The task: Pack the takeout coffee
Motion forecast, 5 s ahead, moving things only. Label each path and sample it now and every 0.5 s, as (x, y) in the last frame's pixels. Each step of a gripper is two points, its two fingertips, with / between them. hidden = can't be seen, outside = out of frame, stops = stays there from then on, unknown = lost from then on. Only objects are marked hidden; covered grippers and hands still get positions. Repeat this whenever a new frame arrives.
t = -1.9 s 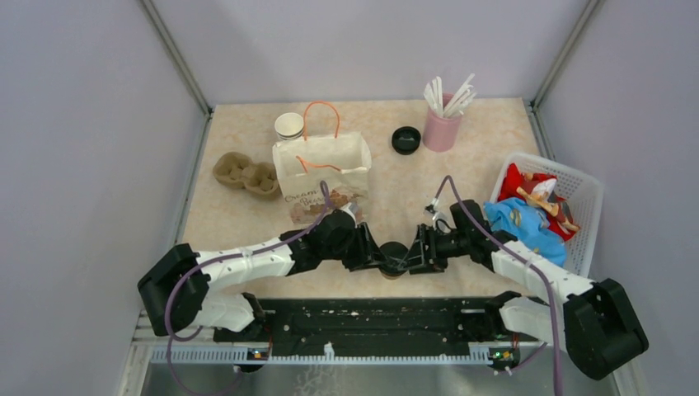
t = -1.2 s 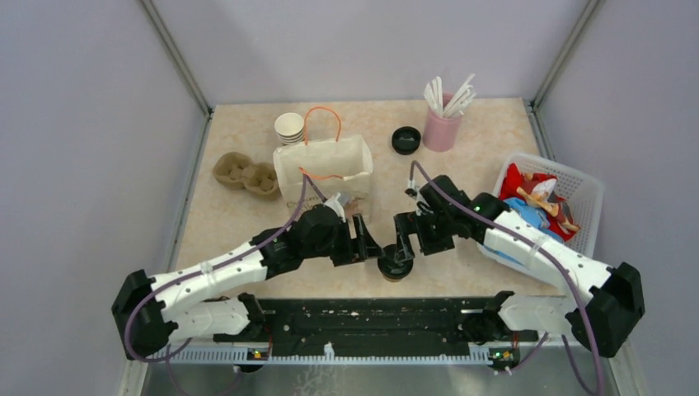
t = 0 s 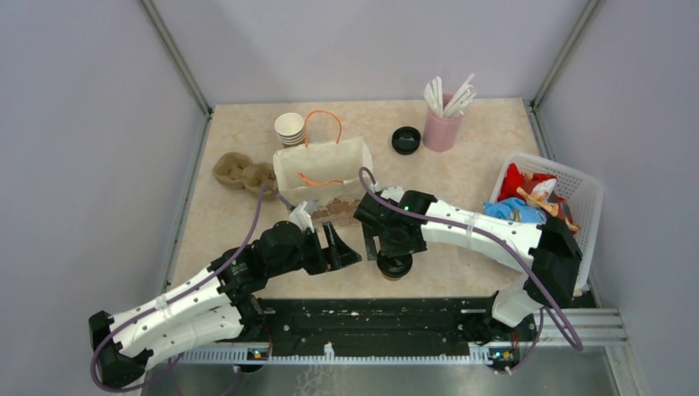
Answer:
brown coffee cup with black lid: (394, 264) (394, 264) (394, 264) (397, 264) (400, 265) (402, 263) (404, 257) (404, 233) (400, 198) (393, 167) (375, 168)
robot's left gripper: (340, 261)/(360, 257) (337, 262)/(358, 259) (337, 261)/(358, 258) (337, 260)/(358, 258) (337, 260)/(359, 258) (338, 260)/(359, 257) (336, 244)/(360, 243) (348, 175)/(374, 184) (252, 149)/(282, 139) (275, 168)/(286, 165) (297, 148)/(297, 148)
robot's right gripper: (377, 256)/(409, 250) (378, 256)/(410, 251) (378, 255)/(412, 250) (383, 258)/(414, 253) (383, 258)/(414, 253) (386, 259)/(416, 254) (390, 255)/(418, 250) (406, 238)/(435, 230) (415, 196)/(447, 183) (393, 174)/(421, 151) (375, 178)/(398, 151)

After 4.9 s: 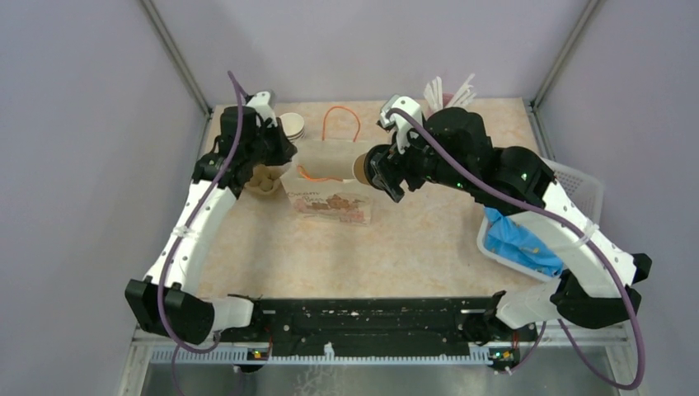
brown coffee cup with black lid: (374, 167) (388, 174) (398, 178) (408, 171) (407, 171) (407, 174) (407, 173) (406, 172) (408, 174) (402, 190) (386, 218)
paper bag with orange handles: (330, 182) (340, 182) (338, 181) (334, 177) (347, 187) (347, 187) (345, 184) (342, 182) (337, 191) (337, 197) (339, 201)
robot's left gripper: (295, 149)/(295, 149) (300, 144)/(300, 144) (300, 139)/(300, 139) (298, 143)/(298, 143) (276, 178)/(300, 167) (290, 174)/(312, 161) (301, 170)/(305, 168) (309, 147)/(309, 147) (309, 145)/(309, 145) (309, 149)/(309, 149) (308, 166)/(308, 166)
robot's right gripper: (376, 177)/(399, 151) (390, 184)/(413, 158) (400, 190)/(424, 168) (412, 179)/(439, 160) (409, 180)/(436, 162) (410, 183)/(437, 165) (410, 182)/(437, 164) (407, 182)/(434, 164) (413, 181)/(440, 162) (415, 195)/(440, 174) (393, 226)/(408, 201)

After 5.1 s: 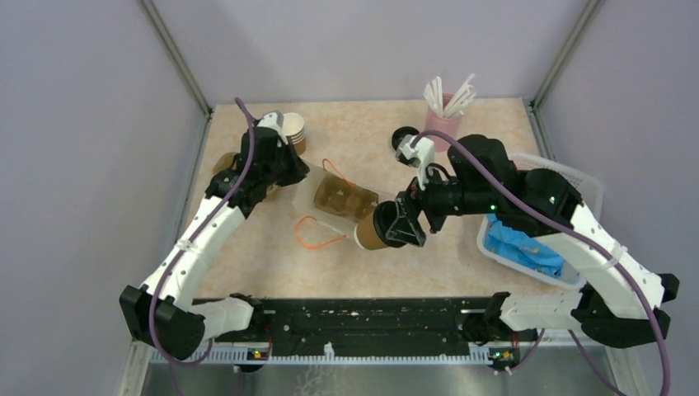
paper bag with orange handles: (340, 202) (339, 207) (339, 212) (339, 216) (340, 216) (337, 216) (335, 217) (344, 217) (352, 216) (351, 219) (346, 222)
brown pulp cup carrier: (345, 198) (344, 203) (343, 209) (342, 213) hidden hidden hidden (347, 216) (353, 213) stops
robot's left gripper: (308, 168)/(308, 168) (305, 176)/(305, 176) (306, 177)/(306, 177) (303, 178)/(303, 178) (303, 179)/(303, 179) (304, 179)/(304, 179) (307, 178)/(307, 178) (312, 178)/(312, 178) (316, 180)/(316, 180) (318, 195)/(318, 195) (319, 195)/(319, 195)
robot's right gripper: (388, 232)/(402, 208) (361, 220)/(380, 196) (355, 230)/(369, 201) (347, 236)/(362, 207) (344, 233)/(361, 206) (339, 229)/(356, 201) (342, 239)/(356, 212) (347, 232)/(362, 207) (358, 226)/(370, 201) (356, 231)/(368, 206) (355, 237)/(366, 212)

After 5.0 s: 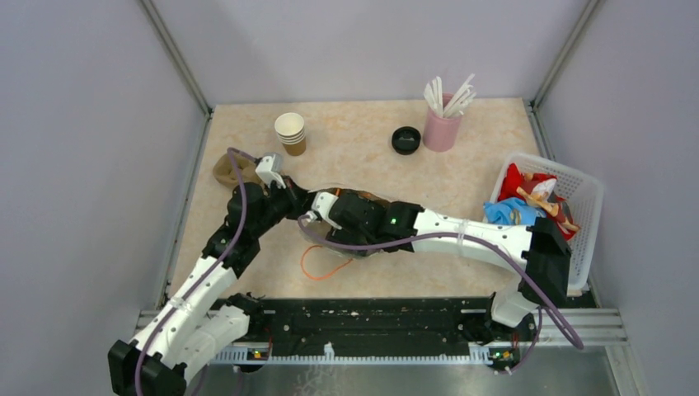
paper bag with orange handles: (346, 221) (352, 216) (353, 212) (351, 210) (352, 209) (353, 206) (352, 203) stops
brown pulp cup carrier: (354, 213) (358, 208) (360, 204) (359, 200) (358, 199) (359, 197) (356, 195) (353, 198) stops
robot's right gripper: (355, 237)/(366, 212) (355, 229)/(367, 206) (352, 226)/(364, 203) (347, 224)/(361, 200) (342, 219)/(354, 196) (354, 219)/(364, 195) (367, 207)/(375, 183) (363, 211)/(366, 185) (367, 212)/(368, 186) (369, 207)/(368, 182) (370, 199)/(368, 175)

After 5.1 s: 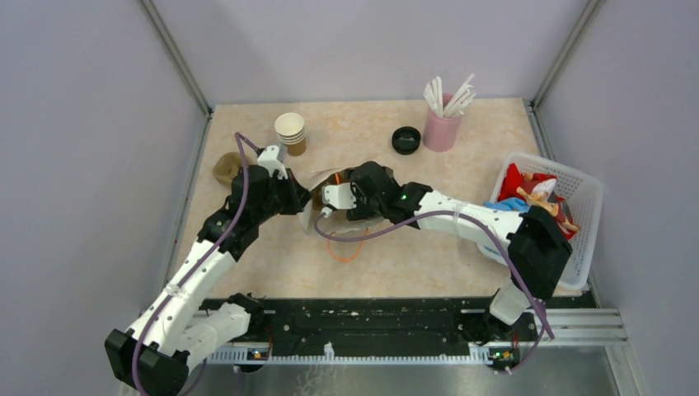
robot's right gripper: (369, 198)/(368, 173) (366, 201)/(365, 176) (368, 204)/(368, 179) (360, 207)/(361, 181) (355, 214)/(356, 189) (360, 208)/(361, 183) (368, 200)/(370, 175) (367, 202)/(366, 177) stops

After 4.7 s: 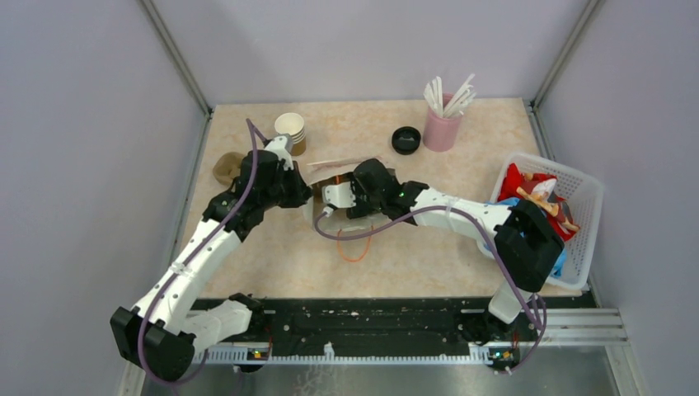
paper bag with orange handles: (349, 197) (352, 196) (355, 196) (351, 193) (346, 190) (343, 187) (343, 183) (347, 182) (350, 185) stops
robot's left gripper: (312, 192)/(312, 192) (315, 189)/(315, 189) (318, 186)/(318, 186) (316, 184)/(316, 184) (294, 158)/(314, 152) (263, 149)/(289, 147) (263, 153)/(288, 151) (264, 157)/(288, 154) (268, 158)/(291, 155) (271, 160)/(294, 157) (275, 160)/(297, 158)
robot's right gripper: (366, 196)/(364, 172) (363, 200)/(362, 175) (363, 206)/(363, 181) (363, 217)/(364, 192) (354, 216)/(356, 191) (355, 214)/(358, 190) (355, 208)/(360, 184) (360, 211)/(366, 181) (357, 207)/(366, 176) (356, 209)/(367, 178) (356, 197)/(372, 167)

